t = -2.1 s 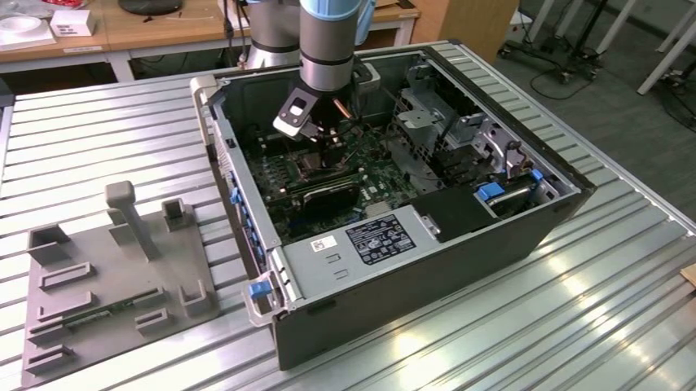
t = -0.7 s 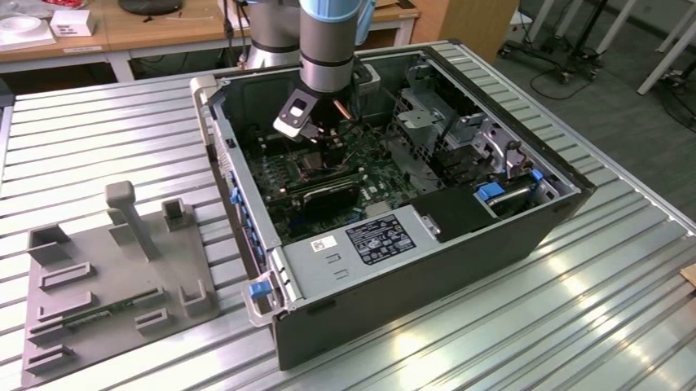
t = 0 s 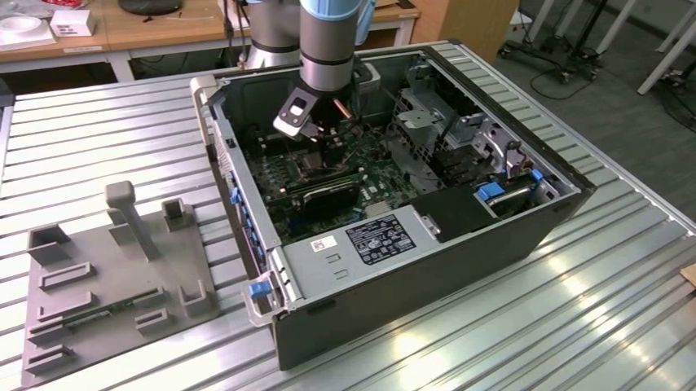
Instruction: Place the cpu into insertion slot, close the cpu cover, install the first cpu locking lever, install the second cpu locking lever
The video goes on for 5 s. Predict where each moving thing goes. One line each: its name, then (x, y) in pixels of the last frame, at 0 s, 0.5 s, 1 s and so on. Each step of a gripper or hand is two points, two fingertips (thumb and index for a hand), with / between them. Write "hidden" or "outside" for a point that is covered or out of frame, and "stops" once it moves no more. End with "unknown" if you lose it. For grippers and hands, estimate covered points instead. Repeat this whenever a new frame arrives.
gripper: (327, 173)/(316, 155) (327, 170)/(316, 151) (327, 165)/(316, 147) (328, 161)/(316, 142) (328, 160)/(316, 141) (328, 160)/(316, 141) (328, 160)/(316, 141) (326, 158)/(318, 145) (324, 155)/(320, 148) stops

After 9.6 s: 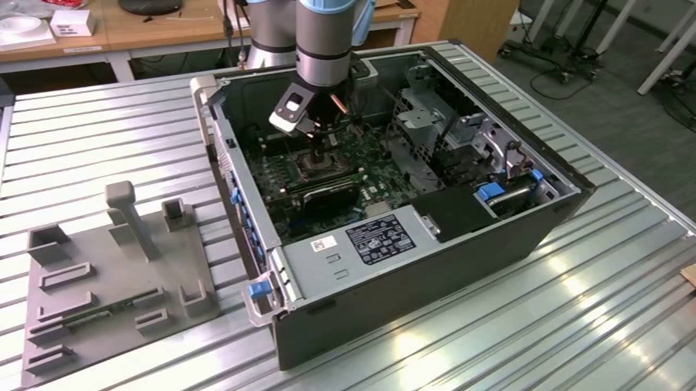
gripper: (319, 163)/(318, 163) (319, 162)/(318, 162) (319, 159)/(319, 159) (319, 154)/(319, 154) (319, 154)/(319, 153) (320, 153)/(320, 153) (320, 153)/(320, 153) (320, 153)/(320, 153) (320, 152)/(320, 152) (320, 149)/(320, 149) (321, 145)/(320, 145)

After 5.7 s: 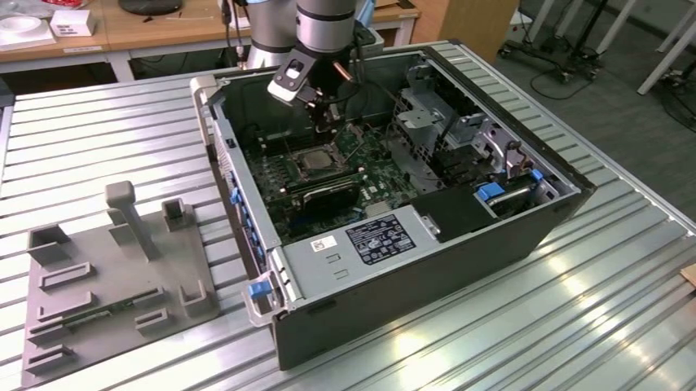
gripper: (321, 142)/(321, 142) (321, 140)/(321, 140) (321, 140)/(321, 140) (321, 139)/(321, 139) (321, 138)/(321, 138) (321, 138)/(321, 138) (323, 137)/(323, 137) (325, 137)/(325, 137) (328, 136)/(328, 136) (332, 135)/(332, 135) (335, 134)/(335, 134)

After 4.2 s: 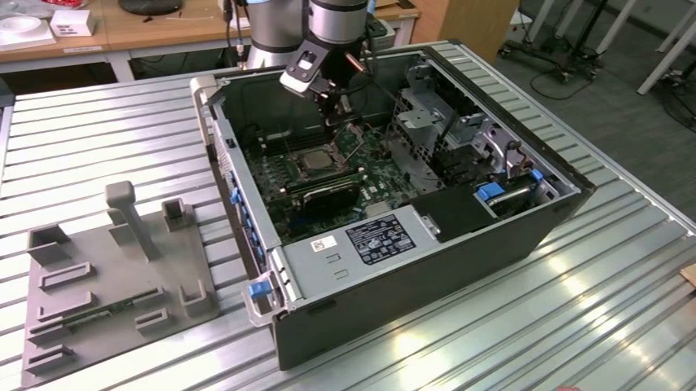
human hand: (558, 389)/(565, 389) (556, 389)/(561, 388) (554, 389)/(557, 387) (553, 389)/(553, 385) (551, 389)/(550, 384) stops
gripper: (329, 136)/(329, 135) (333, 135)/(333, 135) (337, 134)/(337, 134) (341, 133)/(341, 132) (346, 132)/(346, 131) (350, 131)/(350, 130) (354, 130)/(354, 129) (357, 129)/(357, 128) (361, 128)/(361, 128) (365, 127)/(364, 127) (367, 126)/(367, 126)

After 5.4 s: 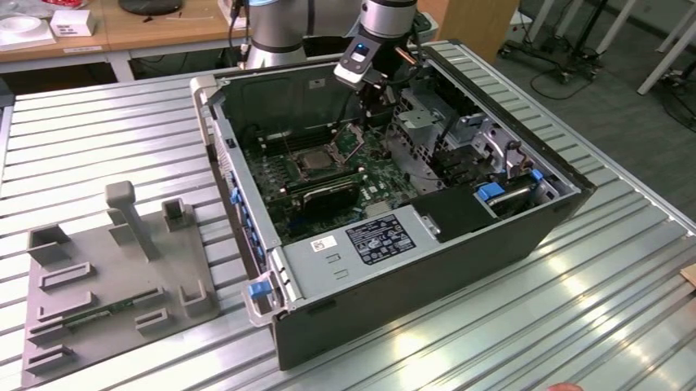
human hand: (551, 389)/(551, 388) (551, 389)/(551, 388) outside outside outside outside outside outside (558, 389)/(568, 382) (555, 389)/(564, 382) (551, 389)/(561, 381)

